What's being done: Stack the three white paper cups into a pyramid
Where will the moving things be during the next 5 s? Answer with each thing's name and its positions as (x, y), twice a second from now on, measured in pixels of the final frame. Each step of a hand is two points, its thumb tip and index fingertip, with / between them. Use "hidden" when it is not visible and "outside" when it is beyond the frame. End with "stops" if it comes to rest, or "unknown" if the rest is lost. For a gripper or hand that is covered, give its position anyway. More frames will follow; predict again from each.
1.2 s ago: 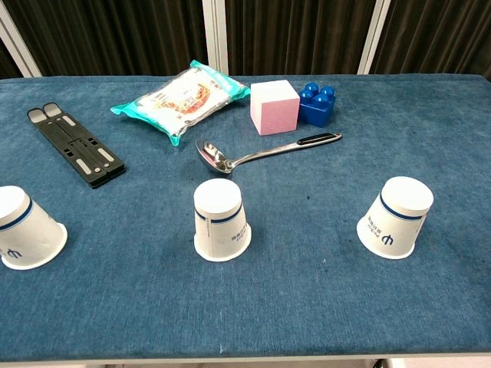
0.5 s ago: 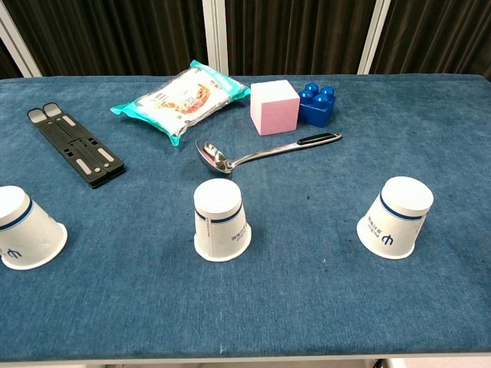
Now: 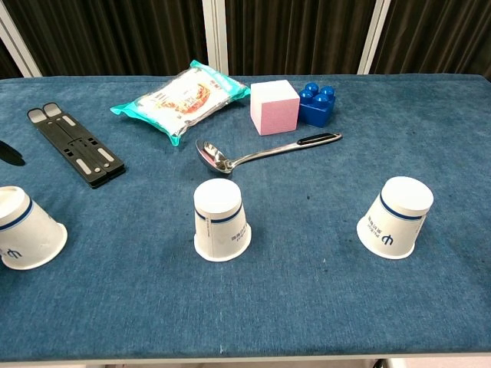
white paper cup with blue stripe: (25, 228) (27, 226) (52, 216) (130, 205) (172, 211) stops
white paper cup with blue stripe: (221, 220) (221, 220) (221, 220) (223, 220) (232, 218) stops
white paper cup with blue stripe: (395, 218) (395, 218) (395, 218) (395, 218) (395, 218) (395, 218) (395, 218) (395, 218) (395, 218) (392, 199) (319, 156)
left robot hand: (0, 234)/(24, 163) (0, 234)/(26, 180) (20, 220)/(45, 173) (104, 207)/(126, 162) (151, 211)/(170, 169) (152, 216)/(172, 173) (135, 208)/(160, 153) (77, 174)/(105, 104) (34, 161)/(60, 89) (13, 160)/(39, 88) outside
right robot hand: outside outside outside outside outside outside outside outside (442, 219)/(379, 159) (416, 201)/(367, 167) (343, 154)/(296, 127)

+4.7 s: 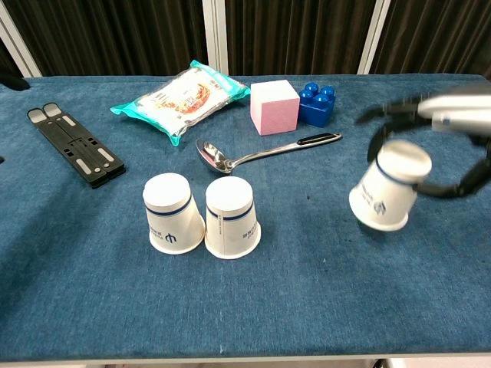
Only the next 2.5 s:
white paper cup with blue stripe: (390, 186) (271, 135) (199, 149) (178, 162) (175, 166) (175, 166)
right robot hand: (414, 187)/(371, 162) (297, 132)/(246, 104) (214, 148)/(166, 126) (190, 159)/(142, 137) (193, 154)/(121, 106) (386, 79)/(376, 4)

